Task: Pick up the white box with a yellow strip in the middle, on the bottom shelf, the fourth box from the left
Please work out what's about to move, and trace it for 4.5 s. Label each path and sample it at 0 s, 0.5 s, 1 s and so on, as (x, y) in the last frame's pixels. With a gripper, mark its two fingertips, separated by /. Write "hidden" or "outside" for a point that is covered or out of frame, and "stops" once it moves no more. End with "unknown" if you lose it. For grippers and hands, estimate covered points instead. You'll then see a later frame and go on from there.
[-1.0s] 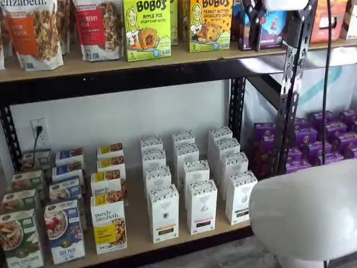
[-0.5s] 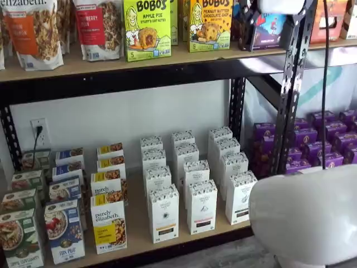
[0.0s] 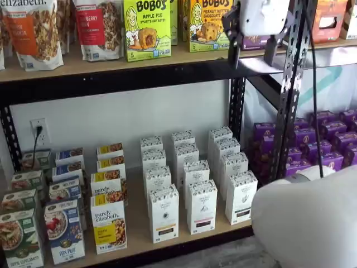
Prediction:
gripper: (234, 64)/(267, 61) (220, 89)/(252, 84) (198, 111)/(228, 107) (182, 135)/(211, 130) (171, 159)/(198, 153) (164, 168)/(190, 163) (162, 178)/(186, 173) (160, 187)/(183, 182) (157, 191)/(179, 186) (157, 189)/(178, 185)

